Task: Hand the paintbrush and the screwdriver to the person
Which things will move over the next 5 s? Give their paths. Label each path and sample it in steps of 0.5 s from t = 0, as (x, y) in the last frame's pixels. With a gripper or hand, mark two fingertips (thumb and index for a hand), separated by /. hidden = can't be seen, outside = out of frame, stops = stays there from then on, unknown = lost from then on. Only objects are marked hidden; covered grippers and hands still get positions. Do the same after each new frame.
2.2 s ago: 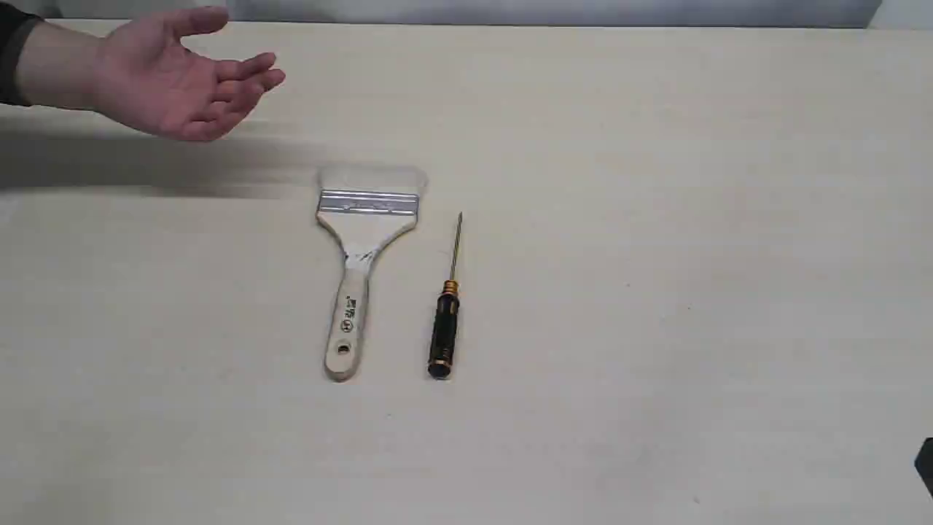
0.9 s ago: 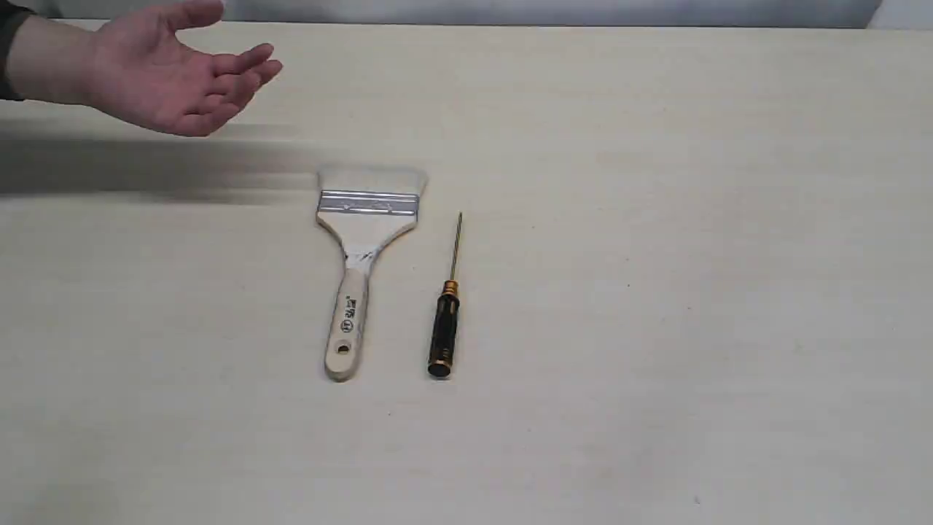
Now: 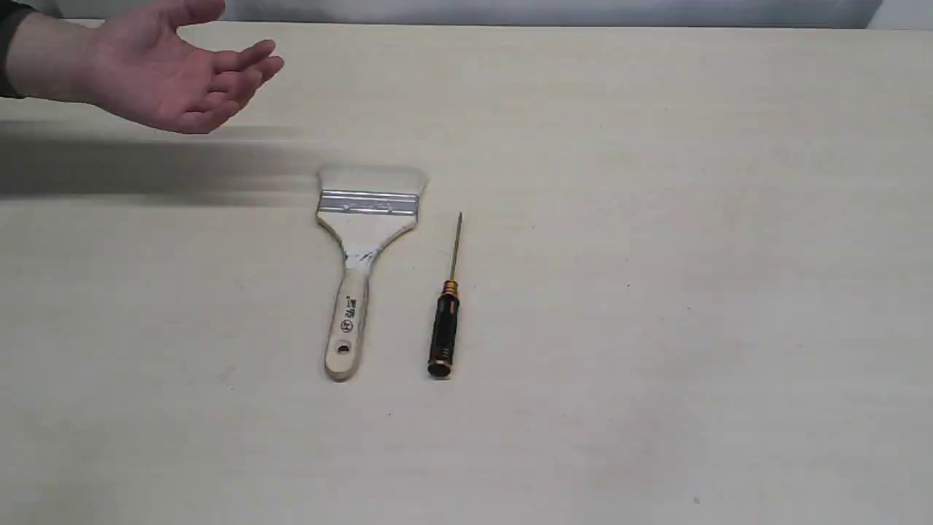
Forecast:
robot's right gripper: outside outside (772, 3)/outside (494, 138)/(534, 111) (324, 154)/(369, 125) (385, 79)/(429, 45) outside (263, 40)/(360, 19) (356, 181)/(431, 159) (401, 242)/(469, 211) (429, 163)/(491, 126)

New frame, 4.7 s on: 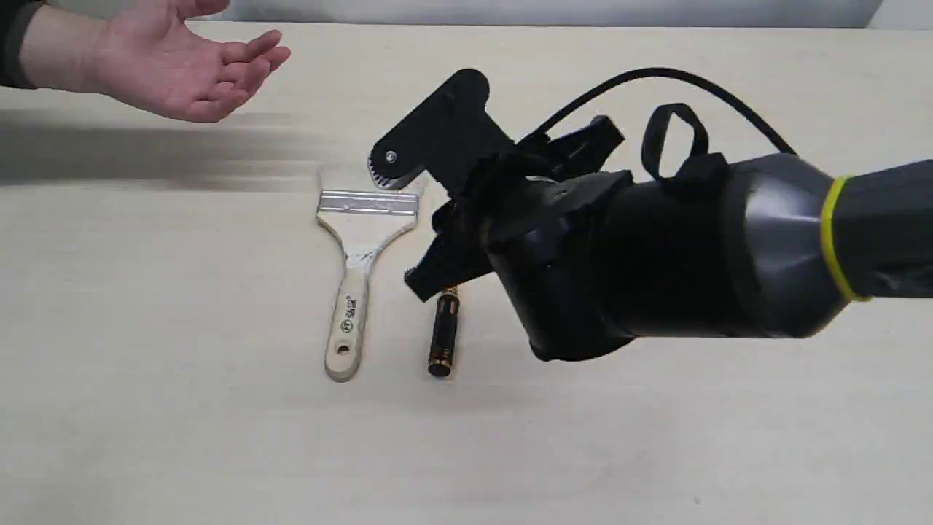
black and gold screwdriver: (448, 299) (448, 299) (448, 299) (448, 299) (448, 299) (448, 299) (448, 299) (448, 299) (449, 300) (445, 279) (381, 125)
robot's right gripper: (455, 221)/(510, 176) (293, 161)/(365, 147) (282, 140)/(351, 131) (315, 182)/(378, 160) (291, 173)/(356, 157) (365, 180)/(419, 169) (400, 212)/(449, 199) (432, 282)/(480, 267) (424, 315)/(470, 292) (436, 308)/(456, 298) (368, 124)/(391, 113)

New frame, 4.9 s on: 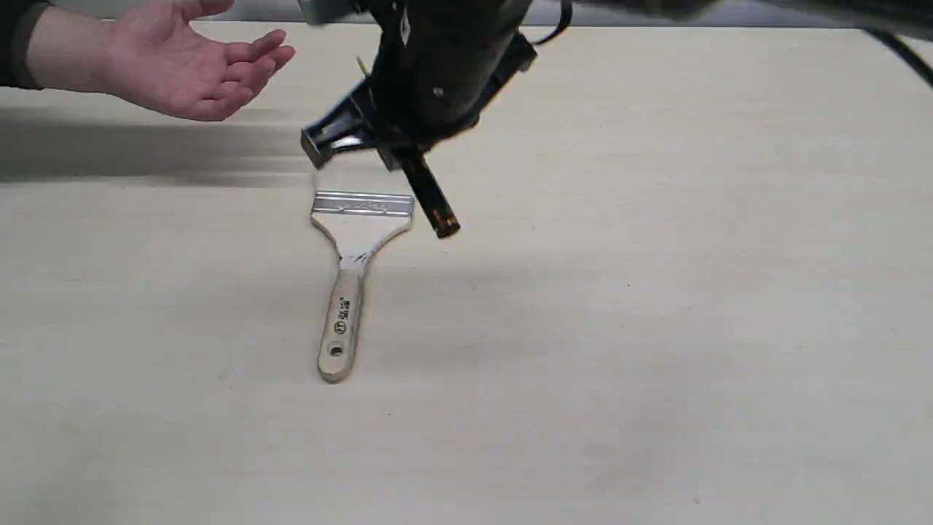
wooden paintbrush: (359, 264) (359, 264) (359, 264) (359, 264) (359, 264) (359, 264) (359, 264) (353, 261) (351, 242) (345, 298) (341, 334)
black and gold screwdriver: (408, 150) (273, 22) hidden hidden hidden hidden hidden hidden hidden hidden hidden
person's hand: (232, 1)/(284, 35) (219, 0)/(305, 51) outside outside outside outside (233, 0)/(290, 19) (236, 0)/(303, 35) (241, 0)/(303, 29) (250, 0)/(314, 43) (255, 0)/(321, 53)
robot's right gripper: (394, 176)/(416, 165) (246, 14)/(271, 5) (189, 57)/(249, 40) (250, 107)/(303, 90) (267, 152)/(321, 133) (317, 273)/(366, 254) (311, 298)/(380, 276) (333, 292)/(378, 277) (357, 274)/(384, 260) (288, 228)/(317, 209) (240, 64)/(247, 60)

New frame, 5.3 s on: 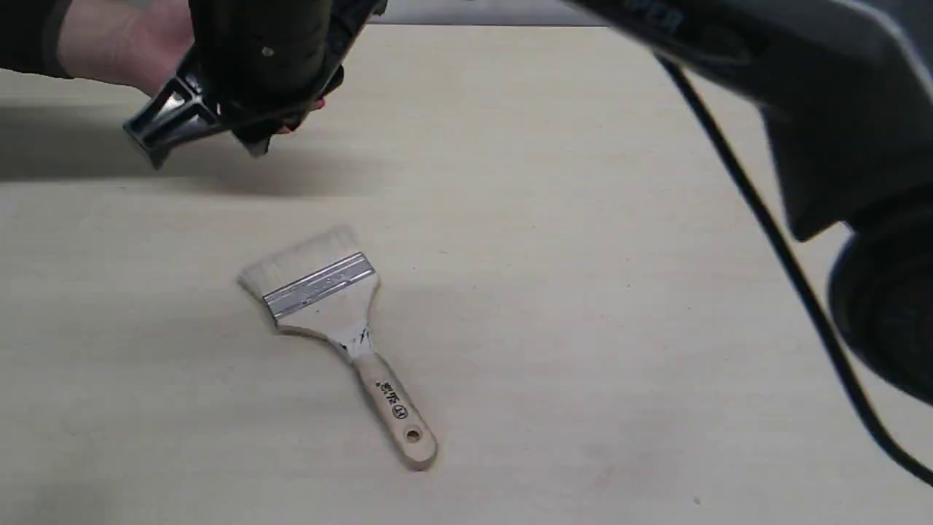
wooden paintbrush: (340, 338) (340, 338) (340, 338) (335, 339) (324, 341) (213, 143) (157, 67) (163, 96) hidden hidden hidden
person's hand: (255, 0)/(321, 55) (252, 0)/(317, 52) (256, 0)/(315, 55) (260, 1)/(317, 60) (261, 4)/(321, 66) (259, 7)/(324, 67) (241, 51)/(302, 114) (241, 73)/(305, 144) outside outside outside
robot's right gripper: (246, 144)/(282, 120) (279, 297)/(349, 249) (341, 357)/(402, 310) (321, 365)/(383, 321) (337, 382)/(368, 358) (220, 197)/(258, 174) (154, 97)/(193, 75) (160, 127)/(197, 103) outside outside outside

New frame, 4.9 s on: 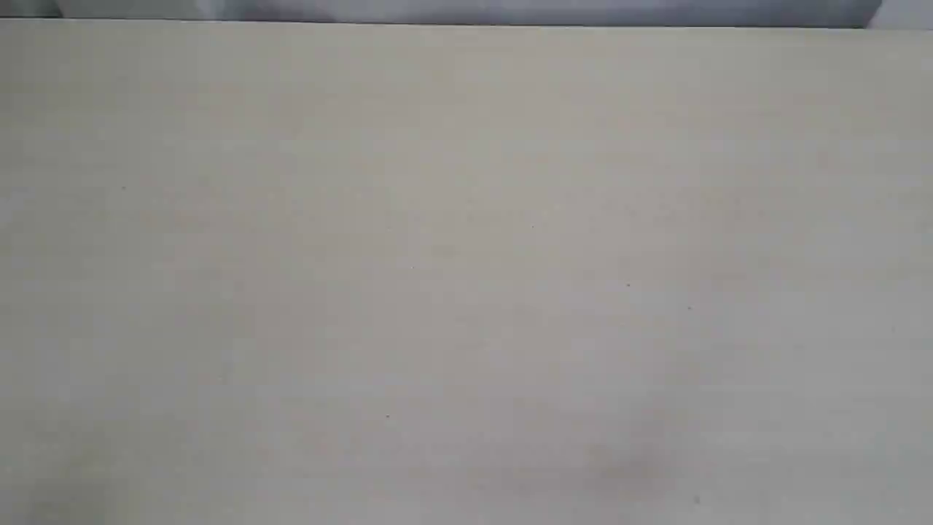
robot's right gripper: outside outside (804, 145)/(812, 141) (778, 247)/(785, 245) (830, 230)/(837, 228) outside outside outside outside outside outside

